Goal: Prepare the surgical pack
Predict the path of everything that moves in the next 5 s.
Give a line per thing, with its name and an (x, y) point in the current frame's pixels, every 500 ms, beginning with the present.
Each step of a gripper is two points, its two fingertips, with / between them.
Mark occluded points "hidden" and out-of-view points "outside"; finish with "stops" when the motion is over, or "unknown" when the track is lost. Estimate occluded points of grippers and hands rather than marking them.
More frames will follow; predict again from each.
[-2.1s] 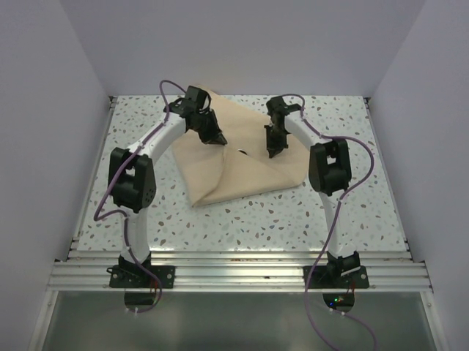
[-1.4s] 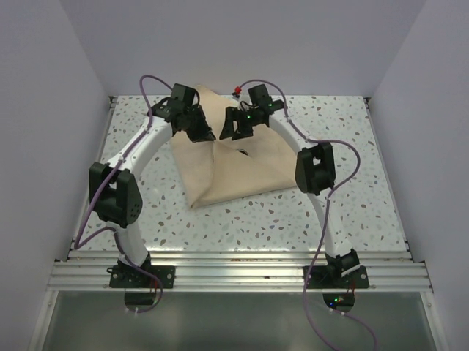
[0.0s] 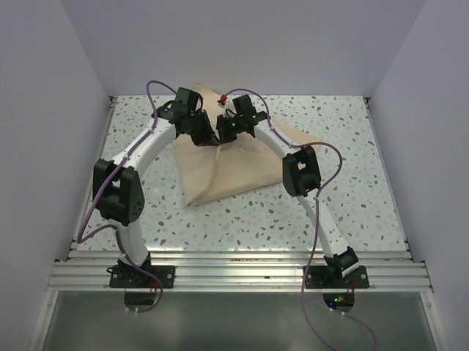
robot's left gripper: (220, 144)/(220, 144) (232, 150)/(232, 150) (233, 150)/(233, 150) (234, 152)/(234, 152) (234, 154)/(237, 152) (228, 143)/(235, 139) (234, 142)/(234, 142) (236, 154)/(236, 154) stops
robot's right gripper: (211, 144)/(211, 144) (212, 145)/(212, 145) (213, 146)/(213, 146) (216, 142)/(219, 142) (236, 125)/(242, 128) (256, 112)/(264, 115) (270, 157)/(270, 157) (269, 172)/(269, 172) (266, 175)/(266, 175) (266, 177)/(266, 177) (275, 172)/(275, 172)

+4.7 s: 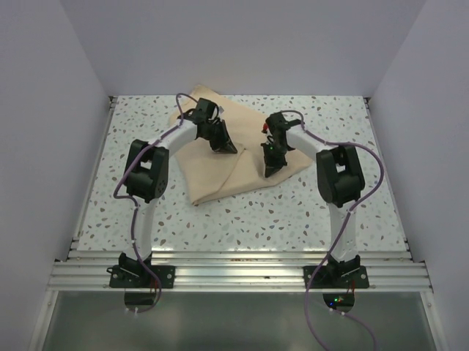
beige wrapping cloth: (233, 148) (233, 148) (233, 148) (233, 148) (233, 148) (233, 148) (233, 148) (231, 148) (224, 147) (215, 148) (213, 148)
robot's right gripper: (267, 175)/(267, 175) (279, 176)/(279, 176) (284, 172)/(284, 172) (294, 175)/(294, 175) (303, 143)/(315, 148) (305, 138)/(320, 145) (313, 135)/(320, 139) (304, 134)/(304, 134) (250, 109)/(251, 109) (226, 117)/(226, 117) (220, 112)/(221, 112)

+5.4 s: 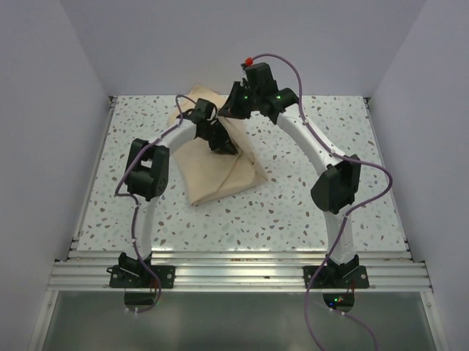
robot's left gripper: (235, 152)/(236, 152) (188, 151)/(189, 150) (181, 181)/(181, 181) (186, 181)/(186, 181) (178, 180)/(179, 180) (185, 157)/(185, 157) (201, 169)/(201, 169) (200, 175)/(200, 175) (199, 167)/(199, 167) (195, 159)/(195, 159) (175, 152)/(175, 152)
robot's right gripper: (220, 114)/(220, 114) (217, 118)/(218, 118) (194, 135)/(195, 135) (181, 158)/(182, 158) (180, 169)/(186, 168) (205, 166)/(215, 165) (234, 187)/(234, 187) (233, 189)/(233, 189) (243, 194)/(243, 194) (257, 163)/(257, 163) (259, 154)/(259, 154)

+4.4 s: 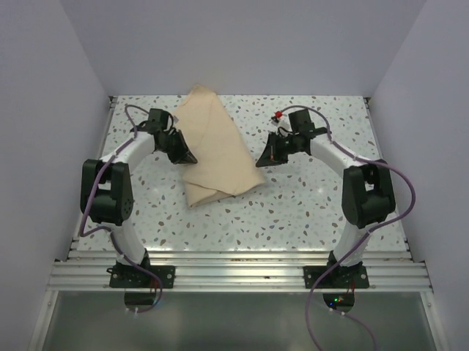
beige wrapping cloth: (212, 149) (212, 149) (212, 149) (212, 149) (212, 150) (210, 153) (210, 154) (209, 157) (208, 165) stops
robot's left gripper: (196, 161)/(196, 161) (179, 153)/(179, 153) (172, 140)/(172, 140) (175, 147)/(175, 147) (174, 148)/(174, 148) (172, 142)/(172, 142) (172, 140)/(172, 140) (172, 138)/(172, 138) (174, 138)/(174, 138) (189, 145)/(189, 145) (191, 146)/(191, 146)
robot's right gripper: (256, 166)/(256, 166) (260, 158)/(260, 158) (241, 123)/(241, 123) (241, 134)/(241, 134) (241, 151)/(241, 151) (246, 170)/(246, 170) (246, 143)/(246, 143) (233, 159)/(233, 159) (249, 171)/(249, 171) (224, 148)/(224, 148) (236, 165)/(236, 165)

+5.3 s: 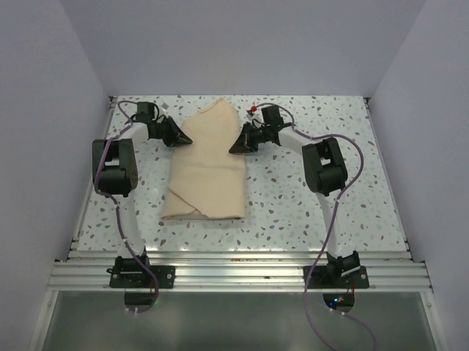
beige wrapping cloth: (208, 165) (209, 160) (209, 155) (210, 153) (210, 153) (210, 153) (210, 153) (210, 153) (210, 153) (208, 154) (206, 159)
robot's left gripper: (191, 142)/(192, 141) (193, 141)/(193, 140) (192, 129)/(193, 129) (191, 113)/(191, 112) (181, 107)/(183, 103) (187, 111)/(190, 107) (187, 114)/(190, 112) (185, 115)/(192, 112) (187, 114)/(190, 113) (189, 115)/(189, 115) (181, 113)/(181, 113)
robot's right gripper: (230, 152)/(230, 152) (226, 146)/(226, 146) (228, 126)/(228, 127) (241, 109)/(244, 113) (243, 107)/(249, 113) (234, 108)/(241, 113) (235, 109)/(241, 114) (235, 110)/(241, 114) (235, 111)/(241, 114) (236, 115)/(236, 115) (231, 111)/(231, 111)

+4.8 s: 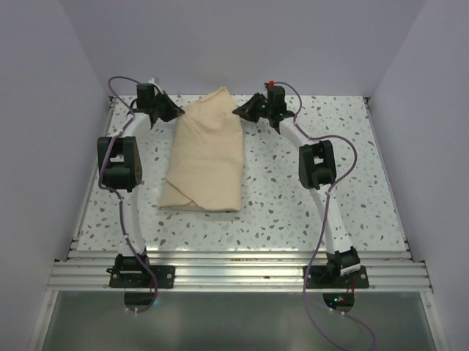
beige wrapping cloth: (207, 156) (205, 164) (204, 167) (204, 175) (203, 181) (204, 182) (204, 182) (204, 183) (204, 183) (204, 181) (204, 177)
robot's left gripper: (184, 112)/(184, 112) (179, 124)/(179, 124) (175, 129)/(175, 129) (172, 148)/(172, 148) (172, 167)/(172, 167) (171, 172)/(171, 172) (171, 172)/(171, 172) (171, 172)/(171, 172) (170, 172)/(171, 172) (156, 177)/(156, 177) (188, 220)/(188, 220)
robot's right gripper: (233, 113)/(234, 114) (227, 120)/(228, 120) (226, 123)/(227, 124) (231, 146)/(231, 146) (232, 175)/(233, 175) (226, 161)/(238, 164) (216, 142)/(229, 144) (210, 147)/(219, 149) (208, 155)/(209, 155) (208, 148)/(208, 148) (201, 141)/(201, 141)

